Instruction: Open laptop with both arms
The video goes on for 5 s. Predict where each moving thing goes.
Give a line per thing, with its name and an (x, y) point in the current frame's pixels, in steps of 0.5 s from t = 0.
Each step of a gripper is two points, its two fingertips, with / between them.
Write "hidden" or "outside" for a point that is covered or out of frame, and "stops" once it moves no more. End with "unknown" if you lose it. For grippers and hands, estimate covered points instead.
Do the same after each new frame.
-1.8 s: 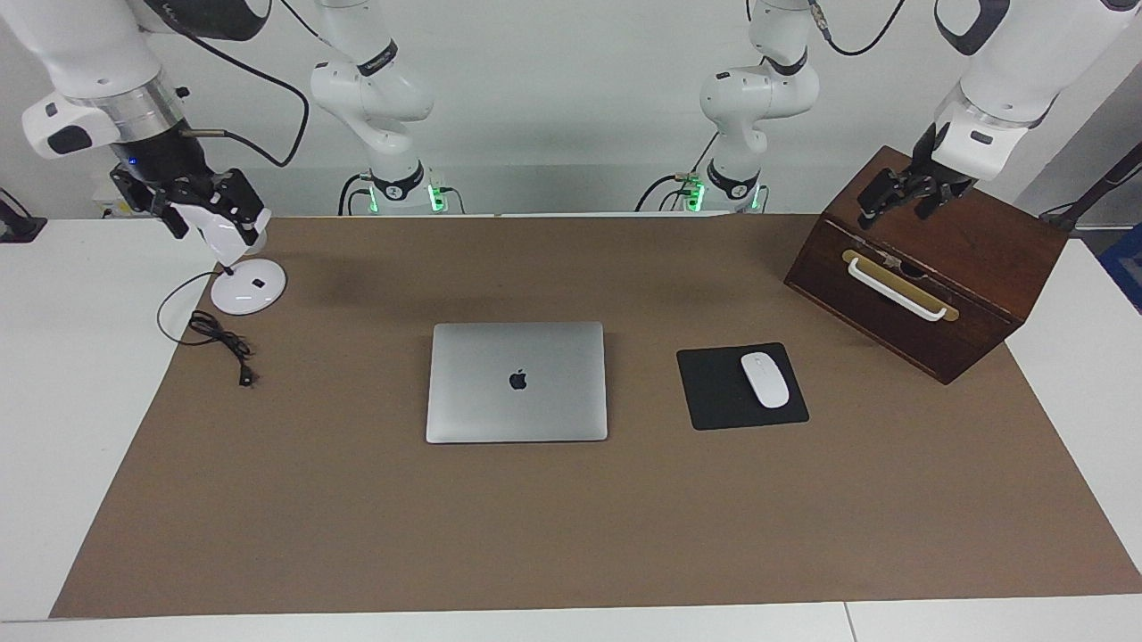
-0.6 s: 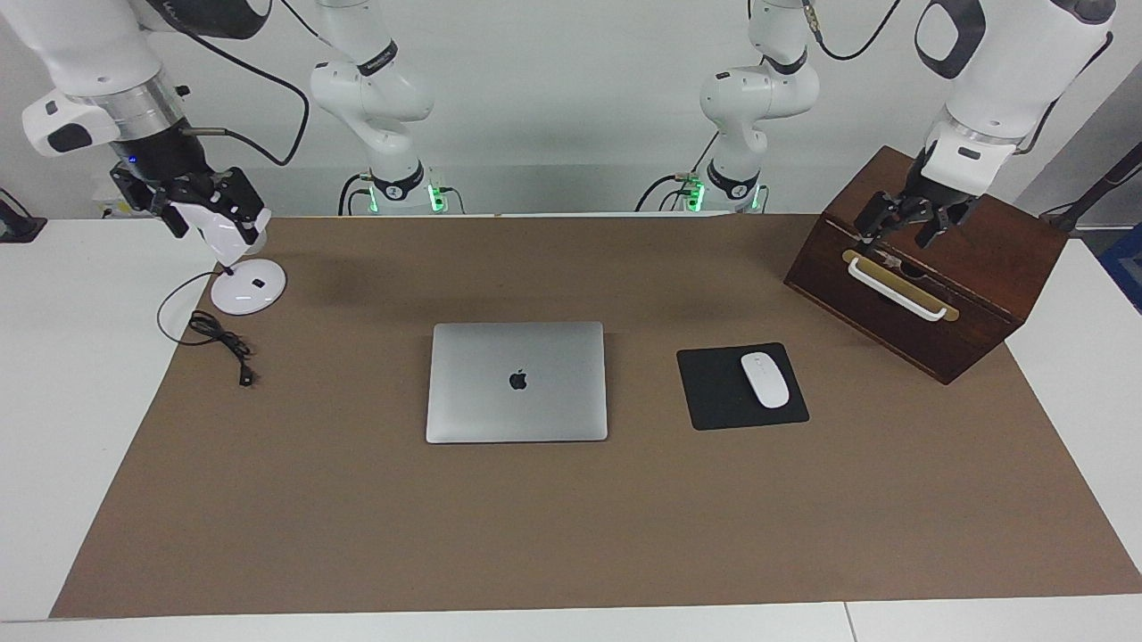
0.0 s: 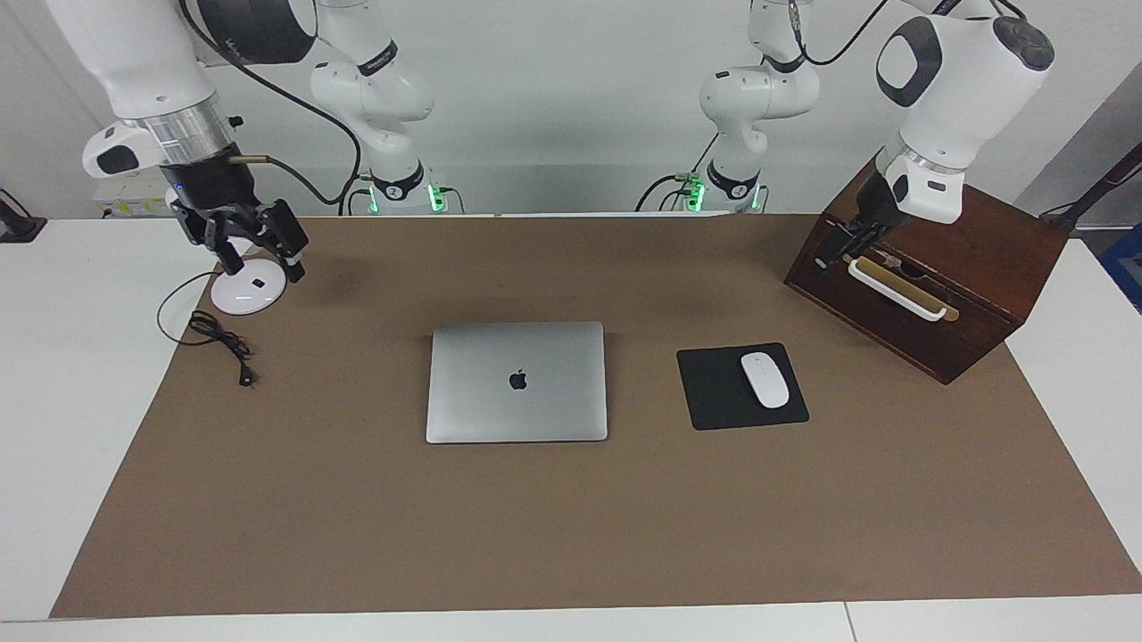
robot's left gripper: (818, 273)/(851, 255) (792, 276)/(803, 245) (767, 274)/(773, 239) (722, 263)/(720, 252) (695, 274)/(695, 274) (653, 305)/(653, 305) (635, 317)/(635, 316) (612, 319)/(612, 319) (598, 325)/(597, 325) (593, 334)/(593, 333) (591, 342)/(591, 341)
robot's right gripper: (239, 270)/(296, 278) (324, 292)/(373, 302) (370, 319)/(416, 328) (377, 328)/(421, 338) (406, 328)/(449, 337) (446, 307)/(487, 316) (465, 291)/(505, 301) (480, 288)/(518, 301) (486, 298)/(517, 314) (488, 301)/(514, 320) (489, 312)/(513, 332)

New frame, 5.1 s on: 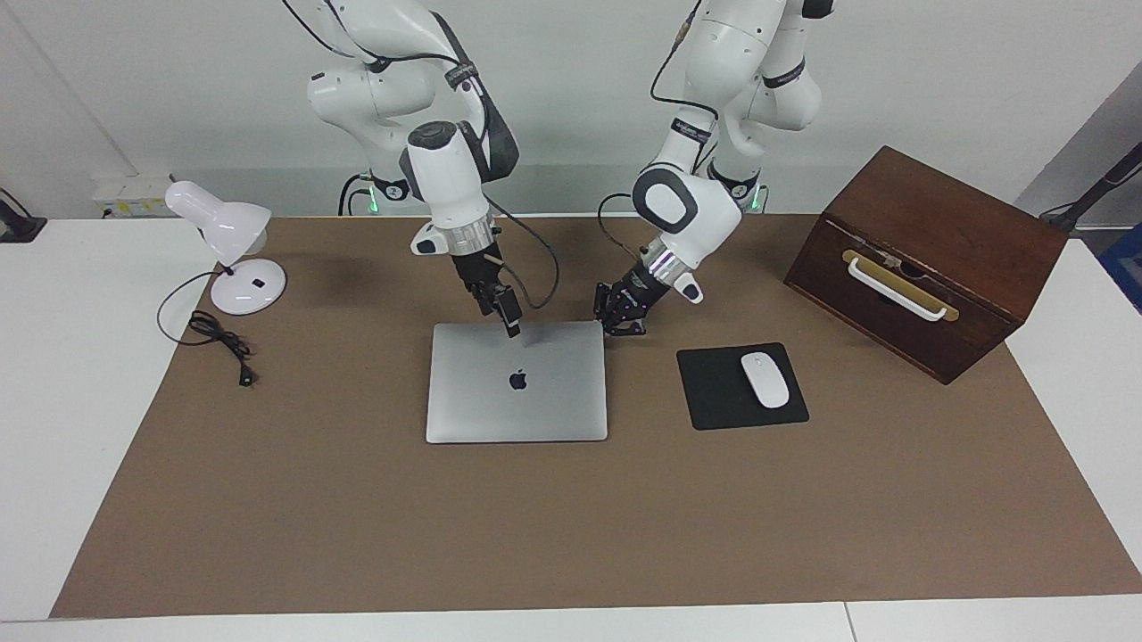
robot's right gripper: (489, 314)/(513, 334) (490, 318)/(514, 339) (490, 319)/(514, 339) (490, 323)/(514, 344) (489, 326)/(512, 346) (488, 327)/(511, 348) (480, 342)/(503, 361) (466, 352)/(490, 370) (451, 355)/(478, 373) (431, 365)/(461, 382) (410, 371)/(443, 389)

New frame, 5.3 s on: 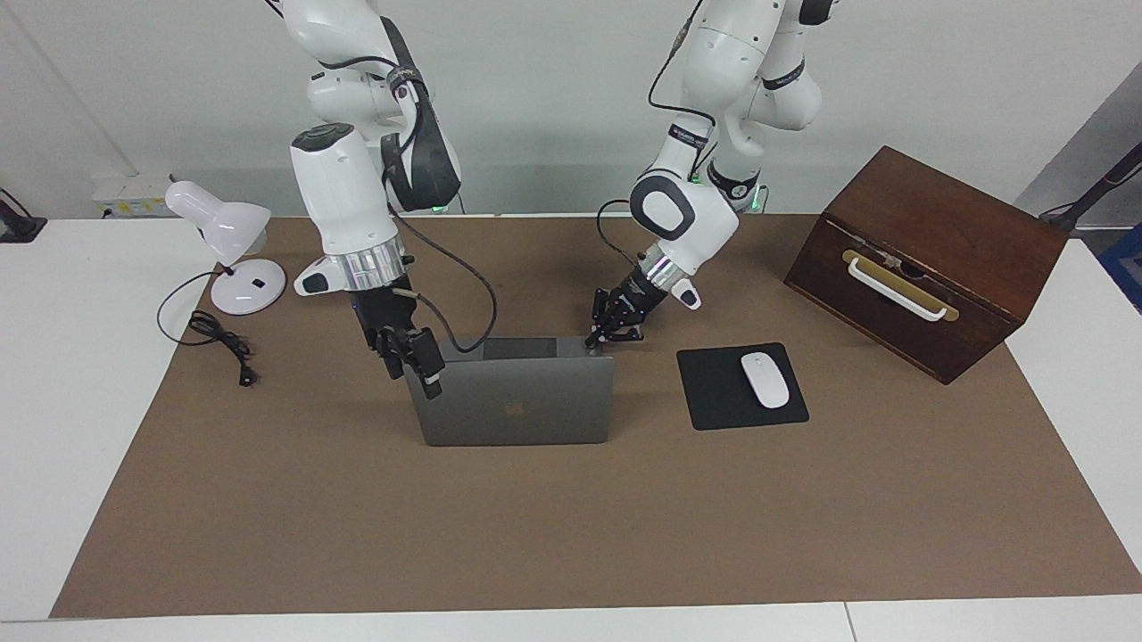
robot's left gripper: (590, 348)/(589, 348) (590, 348)/(589, 348) (591, 349)/(591, 349) (612, 370)/(612, 370) (627, 380)/(626, 380) (695, 404)/(695, 404) (787, 424)/(786, 424) (842, 439)/(842, 438) (853, 404)/(853, 404) (843, 319)/(845, 318) (842, 275)/(862, 264)
robot's right gripper: (399, 377)/(433, 395) (388, 390)/(423, 407) (340, 402)/(381, 418) (281, 395)/(332, 408) (220, 363)/(280, 373) (193, 298)/(255, 306) (190, 268)/(253, 277) (184, 258)/(246, 268) (180, 240)/(244, 250) (181, 239)/(244, 248) (171, 238)/(239, 246)

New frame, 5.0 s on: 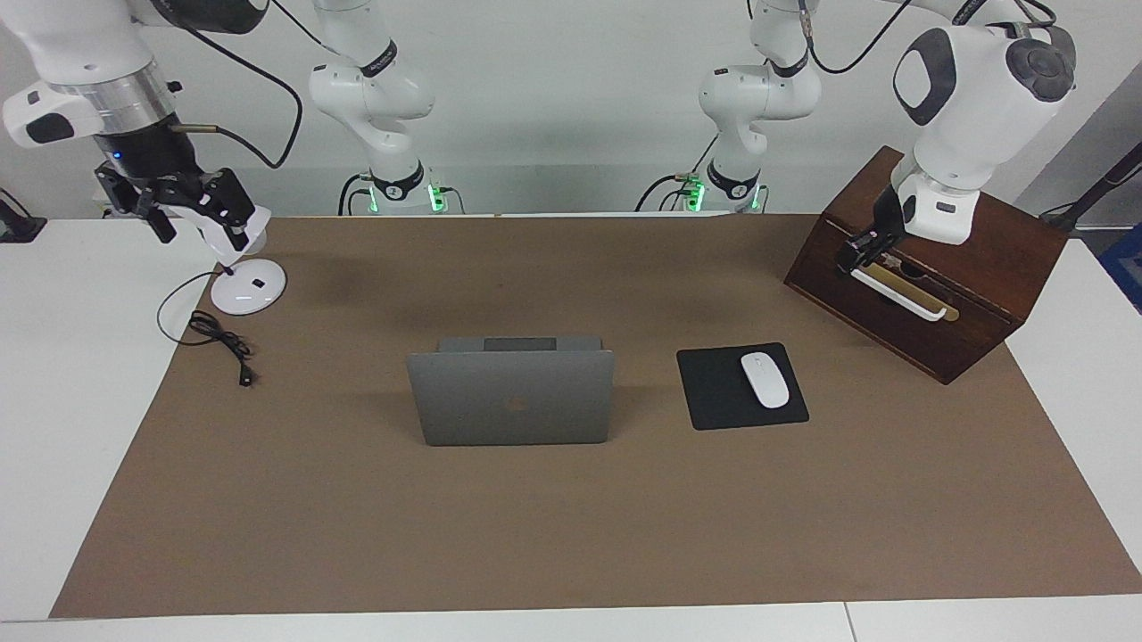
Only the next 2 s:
robot's left gripper: (840, 275)/(862, 262) (837, 240)/(884, 225) (836, 237)/(887, 224) (847, 233)/(898, 220) (852, 233)/(904, 222)
robot's right gripper: (171, 238)/(239, 245) (174, 235)/(244, 240) (172, 236)/(245, 238) (181, 227)/(253, 228) (195, 219)/(266, 219)

